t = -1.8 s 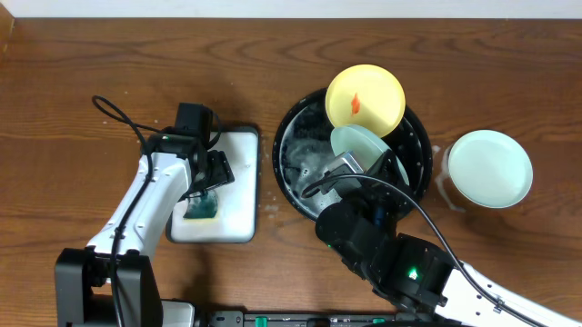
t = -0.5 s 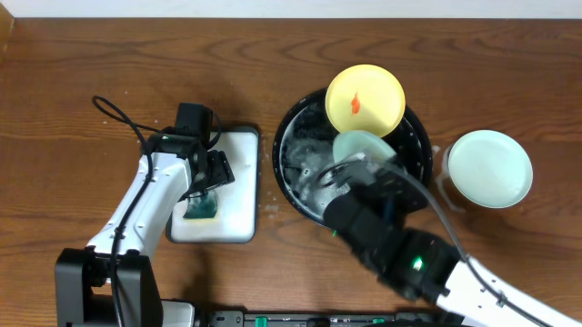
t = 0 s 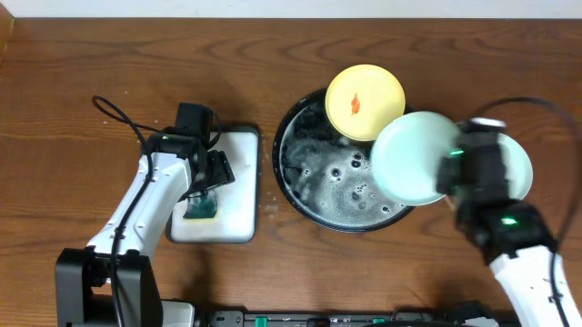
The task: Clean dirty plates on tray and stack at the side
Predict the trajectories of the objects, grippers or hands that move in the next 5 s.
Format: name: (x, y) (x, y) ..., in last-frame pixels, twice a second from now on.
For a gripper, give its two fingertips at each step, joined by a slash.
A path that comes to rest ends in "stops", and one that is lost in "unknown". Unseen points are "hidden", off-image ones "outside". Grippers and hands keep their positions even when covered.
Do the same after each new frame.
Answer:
yellow plate: (366, 103) (366, 103) (366, 103) (366, 103) (371, 105) (364, 135) (362, 165) (363, 187) stops
pale green plate: (417, 158) (490, 156) (492, 167) stops
robot's right gripper: (466, 159)/(466, 159) (535, 185)/(535, 185) (497, 144)/(518, 160) (379, 128)/(401, 126) (394, 126)/(406, 127) (400, 144)/(400, 144) (388, 175)/(405, 182) (393, 172)/(408, 171) (398, 186)/(399, 185) stops

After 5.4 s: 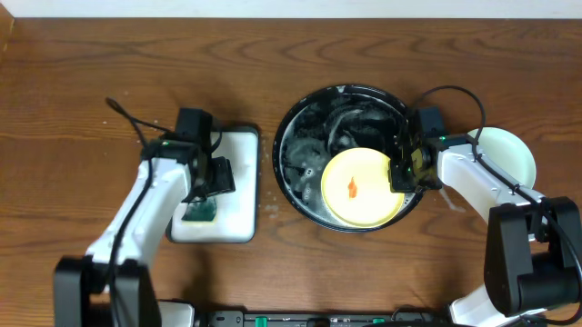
green and yellow sponge: (201, 198) (200, 198) (202, 197) (210, 198) (209, 197) (213, 186) (256, 172) (346, 175) (363, 188) (342, 173) (360, 177)
robot's left gripper: (199, 191)/(227, 184) (189, 197)/(215, 190) (200, 199)/(203, 198) (198, 194)/(223, 187) (200, 197)/(215, 193) (203, 200)/(206, 200) (260, 154)/(263, 154) (348, 173)/(351, 172) (360, 186)/(363, 186) (328, 167)/(331, 167) (364, 173)/(367, 173)

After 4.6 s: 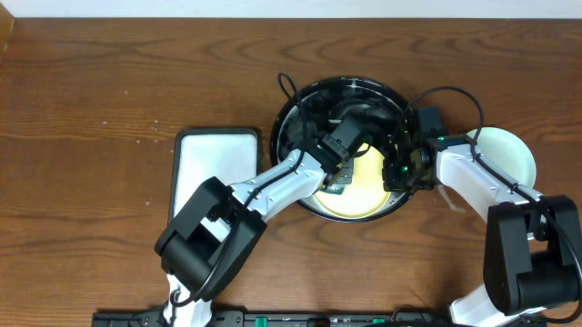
green and yellow sponge: (337, 170) (366, 179) (345, 183) (346, 167) (363, 178) (359, 177) (338, 163) (342, 162) (346, 161) (346, 158) (340, 150)
robot's left gripper: (330, 167)/(334, 167) (366, 178)/(369, 177) (334, 181)/(338, 180) (322, 168)/(325, 168) (366, 175)/(370, 175) (348, 183)/(351, 182) (324, 162)/(327, 162) (322, 128)/(325, 128) (339, 126)/(343, 126) (358, 159)/(361, 159) (333, 140)/(336, 141)

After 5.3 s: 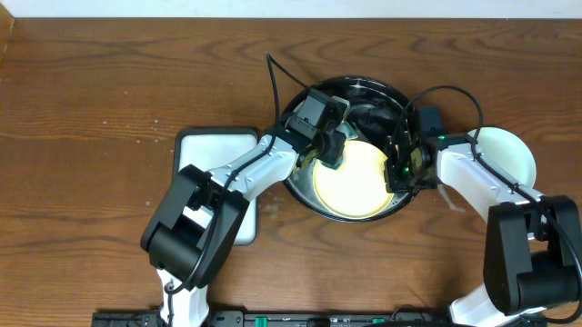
yellow plate: (354, 179) (354, 179) (354, 181) (354, 184) (355, 186) (355, 186) (355, 186) (361, 181) (379, 159) (375, 160) (372, 158)
green and yellow sponge: (336, 145) (344, 142) (339, 150) (335, 158) (330, 166) (290, 175) (250, 183) (226, 188) stops
robot's left gripper: (334, 139)/(337, 140) (345, 137)/(348, 137) (366, 141)/(369, 142) (335, 142)/(338, 142) (325, 165)/(328, 165) (271, 165)/(275, 165) (212, 186)/(225, 183) (198, 190)/(230, 180) stops
robot's right gripper: (393, 185)/(393, 185) (393, 185)/(393, 185) (393, 185)/(393, 185) (393, 185)/(393, 185) (394, 186)/(394, 186) (394, 186)/(394, 186) (394, 186)/(394, 186) (404, 171)/(404, 171) (423, 148)/(423, 148) (407, 148)/(407, 148) (394, 137)/(394, 137)

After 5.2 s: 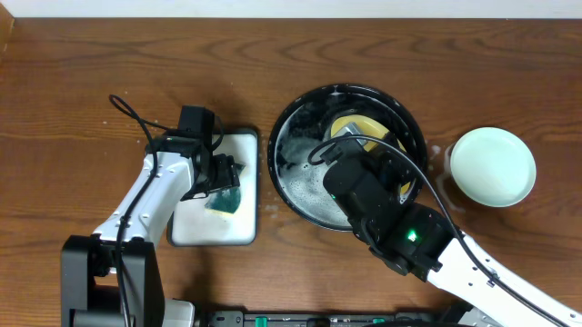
yellow plate: (371, 158) (377, 156) (377, 155) (376, 154) (376, 154) (375, 154) (375, 157) (399, 153) (469, 149) (500, 158) (495, 167)
robot's right gripper: (391, 136)/(391, 136) (396, 135)/(396, 135) (396, 134)/(396, 134) (396, 134)/(396, 134) (396, 134)/(396, 134) (396, 134)/(396, 134) (397, 135)/(397, 135) (436, 150)/(436, 150) (532, 167)/(532, 167) (533, 176)/(540, 189) (477, 132)/(492, 139)

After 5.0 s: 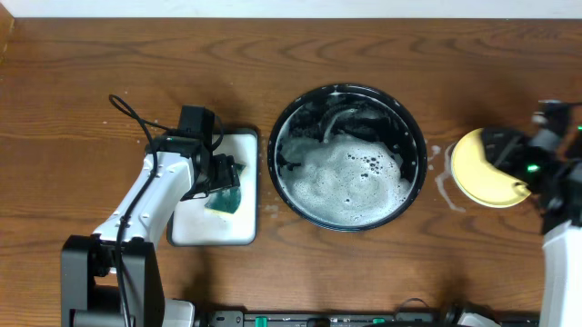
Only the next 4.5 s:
robot's left gripper: (198, 190)/(231, 180) (198, 190)/(231, 180) (198, 190)/(231, 180) (198, 190)/(231, 180) (198, 190)/(231, 180) (198, 190)/(231, 180) (198, 190)/(231, 180) (192, 185)/(226, 174) (168, 170)/(205, 161) (170, 188)/(204, 182)
robot's right gripper: (477, 132)/(492, 139) (377, 159)/(407, 146) (372, 164)/(412, 146) (381, 162)/(424, 141) (390, 201)/(437, 174) (391, 200)/(439, 176) (388, 205)/(433, 181) stops

